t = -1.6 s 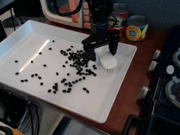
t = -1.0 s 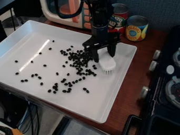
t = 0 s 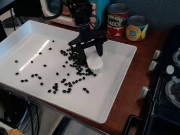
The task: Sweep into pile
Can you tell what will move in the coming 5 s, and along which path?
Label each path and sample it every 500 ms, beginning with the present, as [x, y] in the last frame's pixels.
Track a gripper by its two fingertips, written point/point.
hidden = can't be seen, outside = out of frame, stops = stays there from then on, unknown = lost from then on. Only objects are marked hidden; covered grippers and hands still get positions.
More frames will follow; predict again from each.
white scrub brush: [93, 59] [79, 58] [64, 57] [50, 56] [36, 57] [37, 61] [55, 54] [77, 62] [99, 70] [105, 74] [96, 76]
black beans: [69, 66] [63, 66] [58, 67] [52, 67] [45, 67] [43, 68] stops
black robot gripper: [85, 62]/[101, 56] [71, 61]/[86, 55] [56, 60]/[71, 53] [42, 60]/[57, 52] [29, 63]/[43, 52] [29, 65]/[45, 58] [47, 59]/[63, 49] [68, 66]/[85, 57] [90, 73]/[107, 65] [97, 77]/[114, 70] [87, 78]/[104, 71]

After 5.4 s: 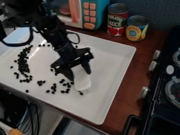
white scrub brush: [81, 79] [71, 77] [55, 67] [40, 64] [25, 64] [35, 63] [51, 67] [75, 80] [81, 85] [67, 83] [53, 80]
black beans: [40, 68] [38, 68] [34, 67] [30, 67] [26, 68] [26, 68] [26, 68] [26, 68] [26, 68] [25, 68] [24, 68]
black robot gripper: [73, 81]/[89, 74] [62, 79]/[79, 73] [47, 68]/[63, 66] [31, 64]/[49, 63] [15, 64]/[34, 61] [26, 65]/[45, 61] [42, 71]/[61, 64] [65, 83]/[84, 76] [72, 88]/[90, 82] [58, 83]/[77, 80] [45, 79]/[63, 78]

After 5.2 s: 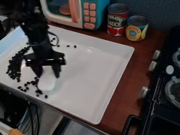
white scrub brush: [48, 79] [32, 74] [31, 76] [52, 73] [83, 68] [90, 61] [82, 50] [74, 43] [64, 44] [54, 46] [44, 47]
black beans: [23, 68] [21, 68] [21, 68] [22, 68] [22, 68] [24, 67] [26, 66] [28, 65] [28, 65] [27, 66] [27, 67]
white rectangular tray: [60, 65] [60, 65] [60, 65] [60, 65] [60, 65] [62, 64] [65, 62] [67, 60] stops
black robot gripper: [39, 77]/[57, 78] [23, 73]/[42, 73] [22, 75]/[41, 74] [43, 73]/[62, 71] [74, 69]/[92, 67] [81, 62]/[98, 59] [74, 53]/[89, 47] [67, 46]/[80, 38] [58, 49]/[69, 39] [50, 52]/[57, 40] [41, 55]/[46, 40]

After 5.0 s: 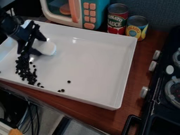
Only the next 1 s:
white scrub brush: [44, 47] [40, 54] [42, 53]
black robot gripper: [41, 55]/[46, 40] [36, 61]/[42, 47] [39, 60]/[43, 46]

